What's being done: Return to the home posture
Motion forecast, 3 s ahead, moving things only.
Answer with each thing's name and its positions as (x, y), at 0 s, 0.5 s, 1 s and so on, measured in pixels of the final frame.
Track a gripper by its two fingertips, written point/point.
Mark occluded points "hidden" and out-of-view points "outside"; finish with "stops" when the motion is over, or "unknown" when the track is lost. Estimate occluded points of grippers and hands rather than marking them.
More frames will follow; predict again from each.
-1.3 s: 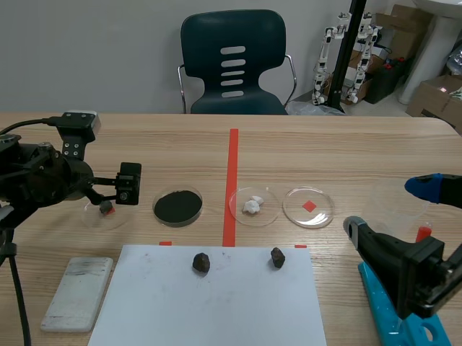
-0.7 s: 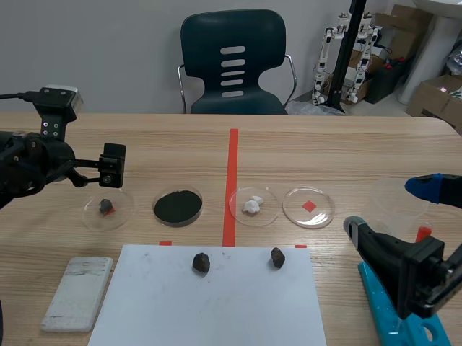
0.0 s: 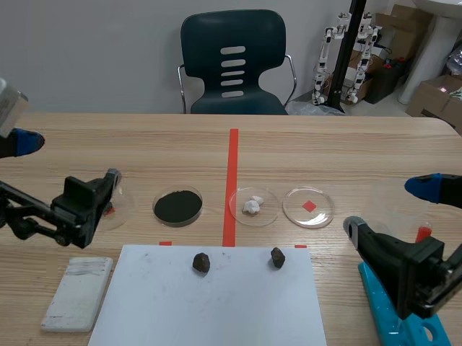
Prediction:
left gripper: (42, 141)/(115, 174) (61, 198)/(137, 255) (72, 220)/(148, 288) stops

